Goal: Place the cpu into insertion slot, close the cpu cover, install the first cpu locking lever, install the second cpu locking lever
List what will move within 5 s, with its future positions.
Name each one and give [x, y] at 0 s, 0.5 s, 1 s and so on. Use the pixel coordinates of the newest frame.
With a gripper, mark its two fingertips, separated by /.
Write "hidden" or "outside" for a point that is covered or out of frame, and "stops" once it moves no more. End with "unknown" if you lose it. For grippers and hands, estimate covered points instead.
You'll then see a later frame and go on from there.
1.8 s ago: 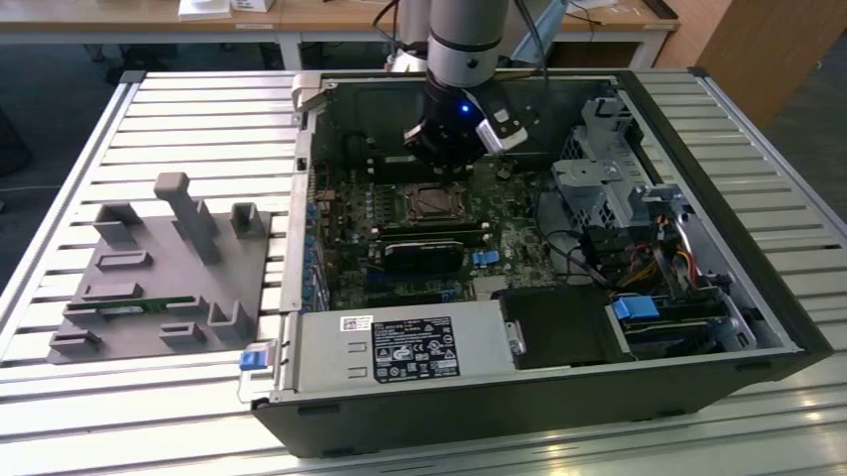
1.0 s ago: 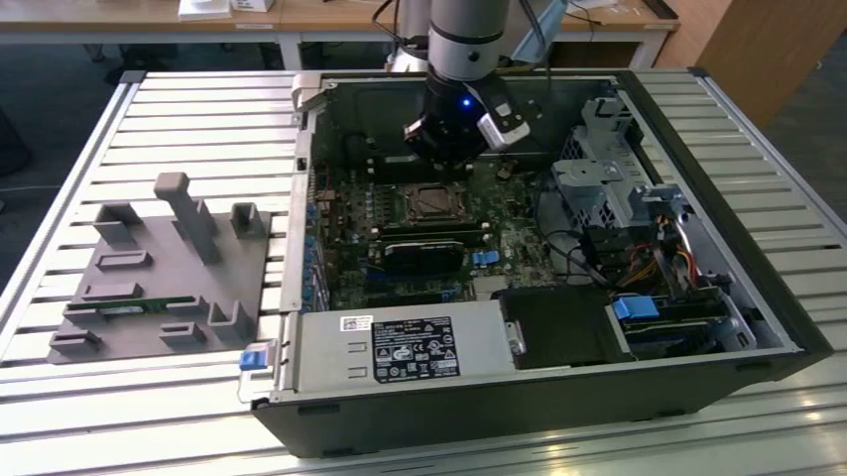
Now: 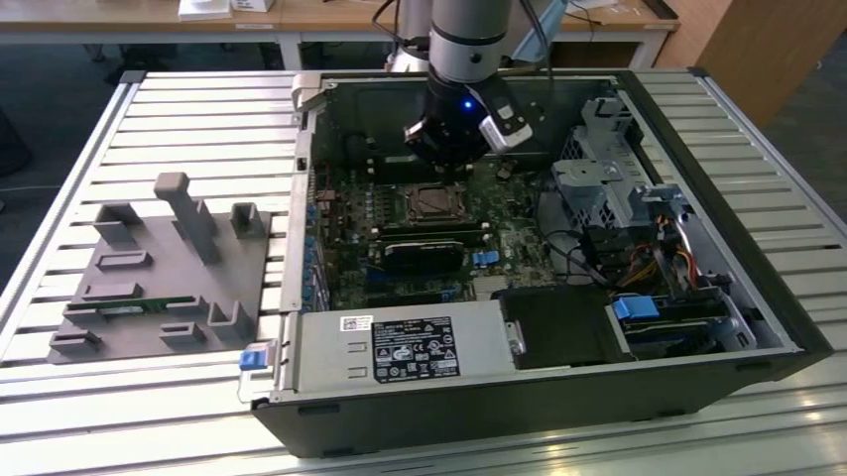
gripper: [446, 187]/[445, 187] [446, 189]/[446, 189] [447, 185]/[447, 185] [448, 183]/[447, 183] [448, 188]/[448, 188] [450, 196]/[449, 196] [450, 198]/[449, 198] [450, 201]/[450, 201] [451, 206]/[451, 206] [452, 211]/[451, 211] [449, 215]/[449, 215]

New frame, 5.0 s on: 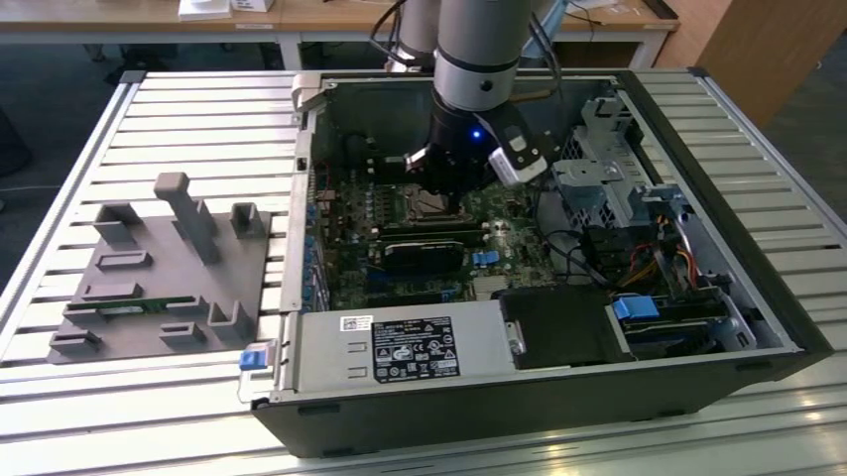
gripper: [449, 215]/[449, 215] [438, 216]/[438, 216] [428, 218]/[428, 218] [427, 222]/[427, 222] [427, 223]/[426, 223] [427, 223]/[426, 223] [427, 223]/[426, 223] [427, 224]/[426, 224] [424, 224]/[423, 224] stops

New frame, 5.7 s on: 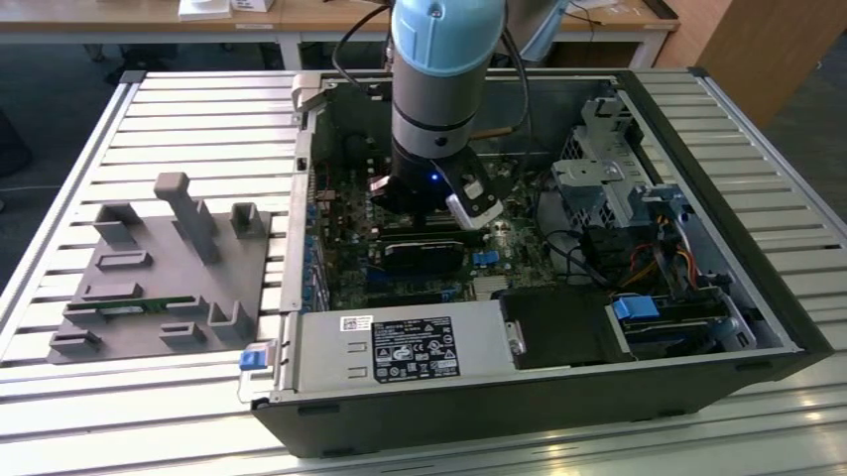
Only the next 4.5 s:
gripper: [418, 227]/[418, 227] [415, 226]/[415, 226] [409, 228]/[408, 228] [408, 227]/[408, 227] [408, 227]/[408, 227] [406, 226]/[406, 226] [405, 227]/[405, 227] [405, 224]/[405, 224] [406, 219]/[405, 219] [406, 215]/[405, 215]

